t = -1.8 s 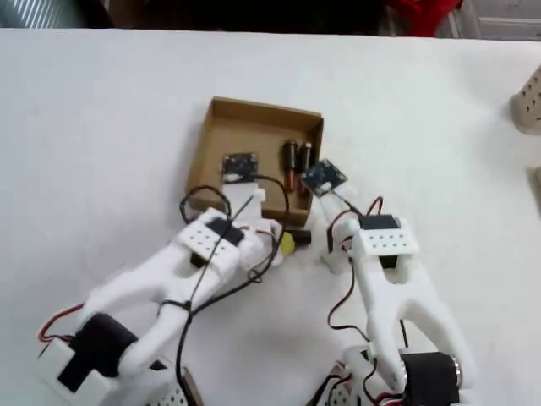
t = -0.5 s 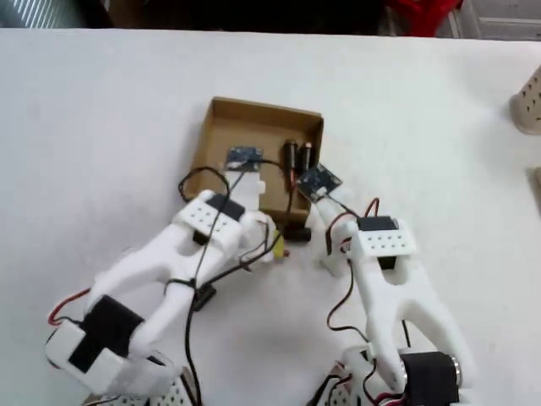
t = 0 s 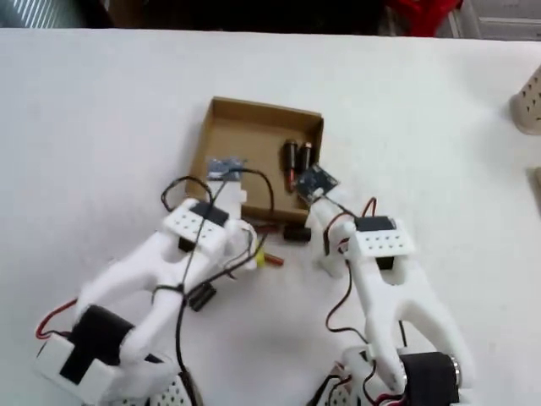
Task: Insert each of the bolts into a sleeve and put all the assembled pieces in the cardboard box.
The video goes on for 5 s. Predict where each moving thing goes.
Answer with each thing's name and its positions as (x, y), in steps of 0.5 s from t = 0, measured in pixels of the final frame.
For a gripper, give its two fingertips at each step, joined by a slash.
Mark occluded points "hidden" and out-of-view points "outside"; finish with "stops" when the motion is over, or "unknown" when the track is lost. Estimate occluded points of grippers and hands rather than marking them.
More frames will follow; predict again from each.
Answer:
copper bolt: (255, 255) (260, 249) (261, 248) (265, 263) (267, 266) (267, 265) (262, 265) (252, 268) (248, 268) (244, 267) (243, 267)
left gripper: (233, 255)/(260, 261) (235, 246)/(265, 240) (238, 246)/(268, 237) (244, 251)/(265, 248) (249, 259)/(274, 261) (252, 263)/(288, 268) (253, 261)/(273, 263) (247, 261)/(261, 263) (243, 258)/(257, 260) (239, 255)/(254, 257) (239, 255)/(254, 257)

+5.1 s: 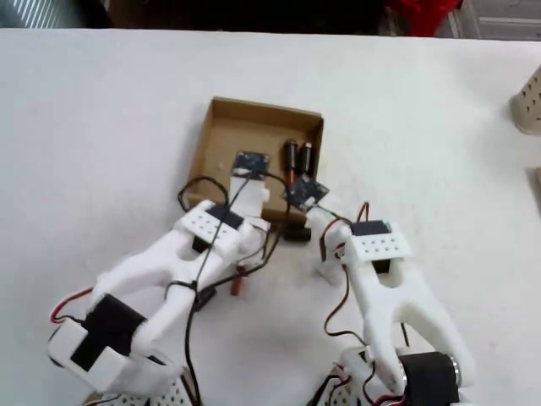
cardboard box: (255, 160) (255, 159) (254, 156) (251, 150) stops
copper bolt: (243, 266) (239, 269) (234, 269) (227, 262) (227, 262) (227, 262) hidden hidden hidden hidden (251, 190)
black sleeve: hidden hidden hidden (311, 213) (315, 208) (286, 195) (279, 206) (271, 218) stops
assembled bolt and sleeve: (291, 165) (290, 164) (288, 163) (282, 157) stops
left gripper: (239, 255)/(254, 257) (235, 256)/(249, 259) (229, 257)/(244, 260) (221, 252)/(236, 255) (221, 252)/(236, 255) (220, 249)/(235, 252) (217, 235)/(233, 237) (214, 220)/(231, 223) (222, 207)/(240, 211) (231, 195)/(251, 199) (243, 185)/(263, 189)
right gripper: (319, 255)/(330, 247) (316, 241)/(329, 236) (311, 228)/(326, 225) (303, 216)/(319, 215) (306, 207)/(325, 206) (277, 193)/(296, 191) (269, 205)/(288, 201) (262, 217)/(280, 211) stops

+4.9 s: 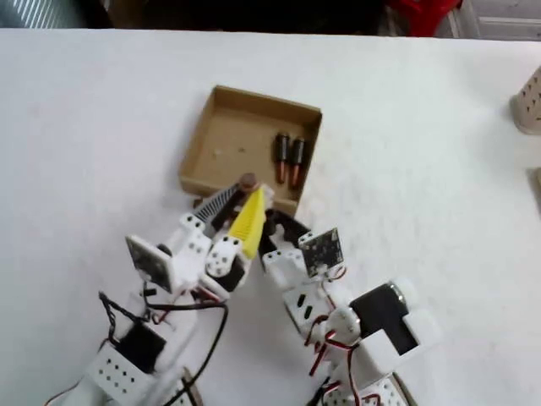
copper bolt: (248, 190) (265, 191) (260, 168) (262, 173) (266, 177) (269, 182) (267, 196) (266, 210) (267, 217) hidden (270, 217)
left gripper: (239, 185)/(260, 189) (257, 185)/(276, 189) (253, 163)/(270, 167) (254, 168)/(272, 172) (259, 171)/(275, 175) (261, 176)/(277, 180) (258, 191)/(275, 194) (255, 203)/(287, 213) (248, 202)/(302, 217) (234, 183)/(305, 197) (177, 182)/(202, 181)

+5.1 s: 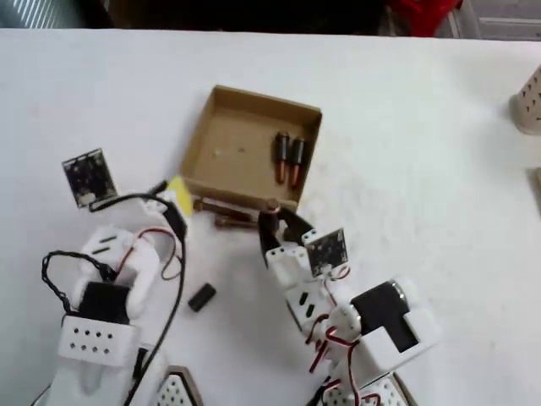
copper bolt: (270, 217) (282, 215) (295, 211) (300, 209) hidden hidden hidden (270, 174) hidden (270, 174) (270, 174)
black sleeve: (269, 221) (281, 218) (294, 213) (300, 208) hidden hidden hidden (267, 167) hidden (267, 167) (267, 167)
left gripper: (165, 183)/(178, 178) (152, 258)/(170, 262) (156, 286)/(173, 289) stops
right gripper: (260, 217)/(280, 211) (271, 215)/(292, 211) (287, 211)/(305, 202) (292, 208)/(309, 200) (290, 180)/(305, 174) (267, 163)/(282, 158) (259, 165)/(278, 158) (263, 179)/(286, 168) (277, 214)/(293, 200) (288, 238)/(297, 217) (293, 243)/(298, 222)

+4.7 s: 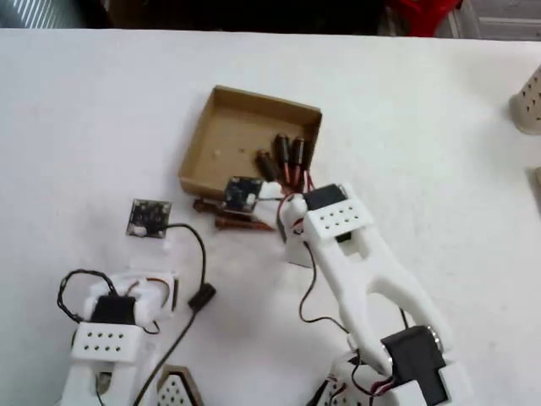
copper bolt: (244, 224) (244, 224) (244, 224) (244, 224) (244, 224) (244, 224) (244, 224) (244, 224) (244, 231) (241, 247) (233, 255)
left gripper: (156, 286)/(173, 289) (156, 286)/(173, 289) (156, 286)/(173, 289) (156, 285)/(173, 288) (156, 268)/(174, 269) (178, 245)/(199, 242) (215, 226)/(239, 217) (225, 229)/(264, 210) (228, 234)/(263, 220) (228, 240)/(259, 236) (222, 241)/(250, 243)
right gripper: (292, 244)/(298, 220) (294, 243)/(298, 223) (295, 242)/(298, 226) (295, 241)/(299, 226) (300, 243)/(309, 231) (319, 242)/(330, 232) (343, 236)/(357, 229) stops

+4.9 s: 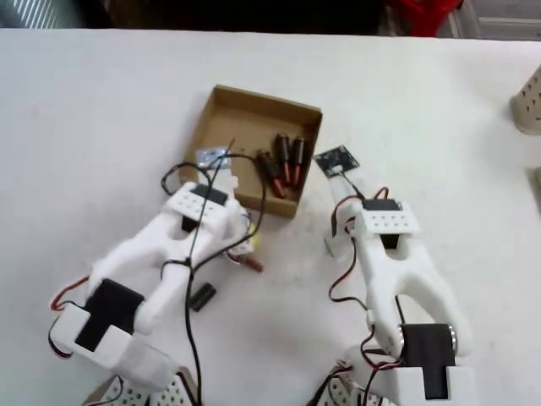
copper bolt: (238, 256) (217, 251) (196, 246) (191, 247) (191, 248) (191, 247) (185, 239) (177, 217) (171, 215) (166, 214) (166, 214)
black sleeve: hidden hidden hidden hidden hidden hidden hidden hidden (273, 197) (251, 189) (236, 196)
left gripper: (225, 242)/(254, 244) (209, 237)/(235, 238) (193, 232)/(216, 232) (184, 231)/(210, 230) (184, 231)/(209, 230) (185, 231)/(208, 230) (178, 227)/(194, 228) (170, 207)/(186, 208) (163, 204)/(180, 205) (159, 202)/(176, 202) (159, 202)/(175, 202)
right gripper: (343, 236)/(357, 229) (343, 236)/(357, 229) (343, 236)/(357, 229) (343, 236)/(357, 229) (343, 236)/(357, 229) (343, 236)/(357, 229) (328, 234)/(341, 228) (301, 228)/(315, 224) (265, 200)/(281, 194) (242, 192)/(259, 184) (228, 198)/(245, 189)

